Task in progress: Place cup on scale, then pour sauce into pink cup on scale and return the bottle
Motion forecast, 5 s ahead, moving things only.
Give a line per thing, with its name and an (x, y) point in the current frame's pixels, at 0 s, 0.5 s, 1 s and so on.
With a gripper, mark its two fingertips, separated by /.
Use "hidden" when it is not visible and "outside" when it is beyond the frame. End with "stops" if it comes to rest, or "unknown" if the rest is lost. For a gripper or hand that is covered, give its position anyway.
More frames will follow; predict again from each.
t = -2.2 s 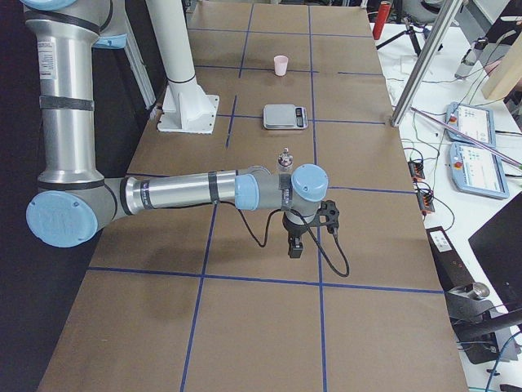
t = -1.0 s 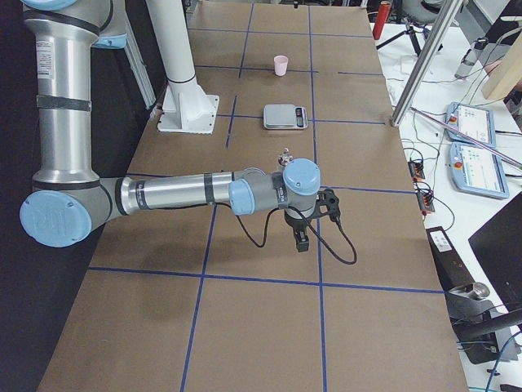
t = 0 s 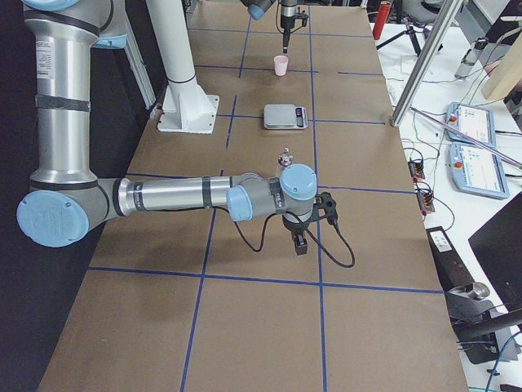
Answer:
pink cup: (281, 65) (281, 65) (281, 65) (281, 66) (282, 67) (285, 71) (286, 83) (287, 94) (287, 105) stops
robot's left gripper: (286, 48)/(285, 55) (286, 52)/(284, 59) (283, 55)/(282, 62) (281, 60)/(280, 63) (283, 61)/(283, 61) (285, 66)/(285, 66) (287, 86)/(287, 87) (286, 100)/(286, 101) (286, 100)/(286, 103) (284, 87)/(285, 92) (290, 67)/(292, 71)
robot's right gripper: (292, 223)/(299, 249) (292, 223)/(299, 249) (292, 223)/(299, 249) (292, 222)/(299, 248) (292, 222)/(299, 248) (292, 222)/(299, 248) (292, 223)/(299, 249) (292, 223)/(299, 249) (292, 223)/(299, 249) (293, 218)/(298, 243) (278, 197)/(283, 221)

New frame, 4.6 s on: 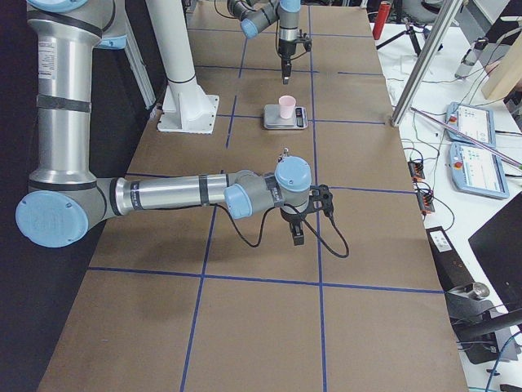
robot's left gripper: (285, 80)/(286, 85) (292, 65)/(294, 69) (298, 61)/(300, 65) (304, 55)/(305, 59) (309, 49)/(310, 54) stops
robot's right gripper: (291, 214)/(297, 239) (274, 192)/(278, 215) (260, 170)/(262, 191) (257, 164)/(258, 182) (271, 159)/(271, 176) (279, 159)/(279, 176) (283, 159)/(283, 176) (284, 163)/(284, 179) (285, 165)/(284, 182) (287, 168)/(286, 185) (289, 169)/(289, 186)

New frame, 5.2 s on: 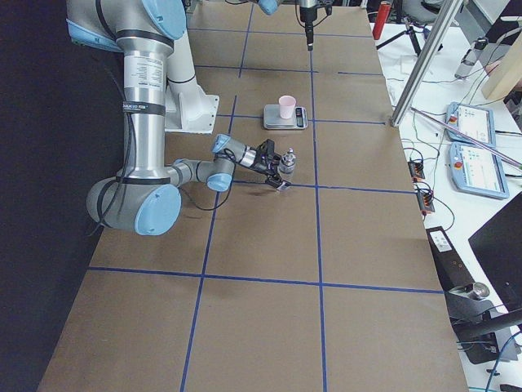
clear glass sauce bottle with metal spout: (285, 171) (289, 160) (293, 148) (297, 137) (299, 123) (300, 114) stops
robot's left gripper: (309, 46)/(310, 52) (309, 46)/(310, 52) (311, 42)/(311, 47) (312, 37)/(312, 42) (311, 36)/(311, 42) (311, 31)/(310, 38) stops
robot's right gripper: (290, 169)/(290, 185) (293, 171)/(293, 183) (298, 156)/(299, 166) (302, 140)/(303, 147) (306, 122)/(307, 124) (303, 124)/(305, 124) (301, 120)/(304, 117) (302, 122)/(305, 116) stops

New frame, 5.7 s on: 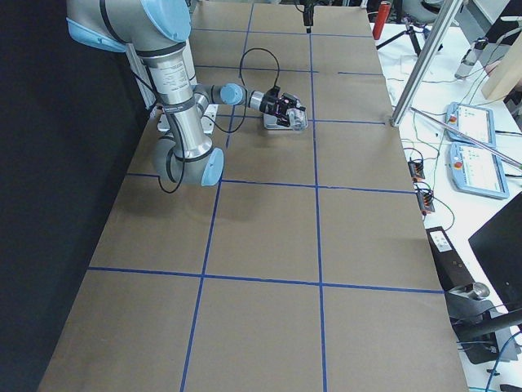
clear glass sauce bottle with metal spout: (297, 115) (296, 114) (295, 112) (294, 111) (292, 115) (289, 118) (288, 125) (289, 137) (289, 150) (290, 158) (289, 161)
robot's right gripper: (302, 124)/(305, 111) (302, 123)/(305, 110) (301, 120)/(304, 108) (299, 119)/(302, 108) (296, 120)/(299, 112) (292, 125)/(295, 125) (296, 126)/(296, 134) (298, 138)/(296, 148) (297, 153)/(295, 164) (297, 160)/(294, 171) (297, 163)/(294, 174)

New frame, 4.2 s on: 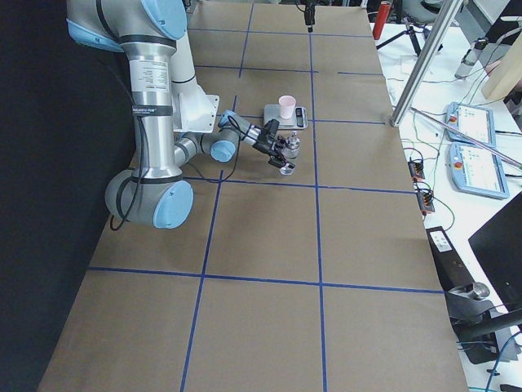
robot's right gripper: (297, 157)/(294, 168) (297, 162)/(294, 172) (296, 164)/(293, 175) (296, 164)/(293, 175) (295, 166)/(292, 177) (294, 162)/(290, 177) (290, 158)/(287, 173) (278, 159)/(275, 175) (265, 172)/(263, 187) (261, 184)/(259, 197) (270, 194)/(271, 208)

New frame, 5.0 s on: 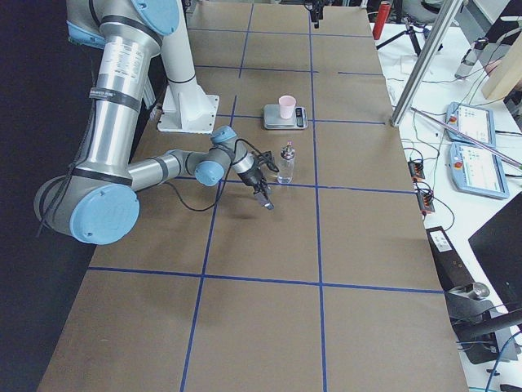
robot's left gripper: (321, 21)/(317, 30) (331, 12)/(326, 20) (322, 6)/(317, 12) outside/(307, 4) outside outside stops
robot's right gripper: (270, 195)/(272, 209) (290, 211)/(296, 227) (318, 230)/(326, 250) (314, 243)/(325, 267) (302, 255)/(310, 280) (298, 255)/(303, 281) (294, 253)/(297, 280) stops

